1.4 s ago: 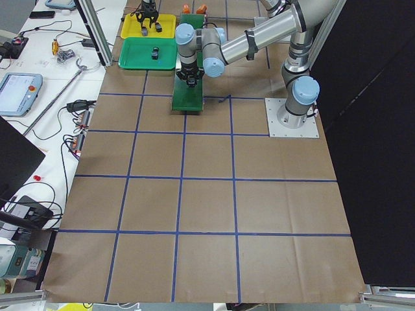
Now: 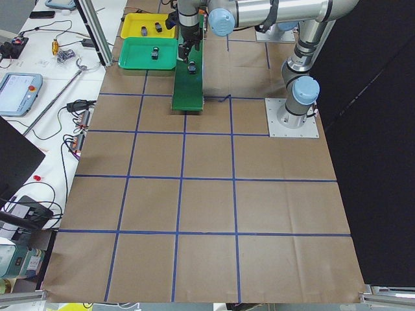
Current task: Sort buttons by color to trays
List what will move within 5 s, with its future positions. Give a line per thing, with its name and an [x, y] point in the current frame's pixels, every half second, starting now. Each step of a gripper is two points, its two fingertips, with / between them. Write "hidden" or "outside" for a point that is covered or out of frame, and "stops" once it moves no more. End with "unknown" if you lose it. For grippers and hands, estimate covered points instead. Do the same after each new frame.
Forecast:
black push button with green cap: [192, 67] [192, 62] [193, 57] [191, 51] [190, 45] [186, 38] [170, 28] [160, 34] [151, 43] [142, 52] [142, 52]
robot's left gripper: [187, 63]/[197, 52] [191, 57]/[194, 44] [195, 51]/[194, 38] stops
robot's right gripper: [192, 17]/[178, 17] [198, 29]/[183, 28] [200, 45]/[185, 44] [203, 53]/[188, 52] [200, 51]/[188, 51] [192, 43]/[186, 43] [176, 33]/[169, 31] [152, 41]/[146, 39] [145, 51]/[138, 49] [151, 42]/[136, 37] [170, 18]/[157, 13]

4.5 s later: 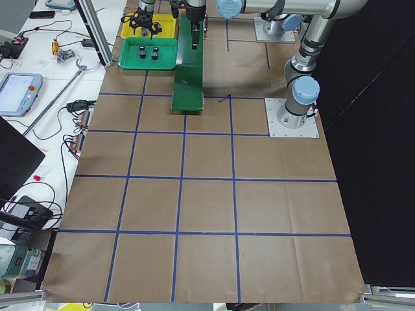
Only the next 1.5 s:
robot's right gripper: [150, 42]/[135, 38] [169, 19]/[156, 14] outside outside

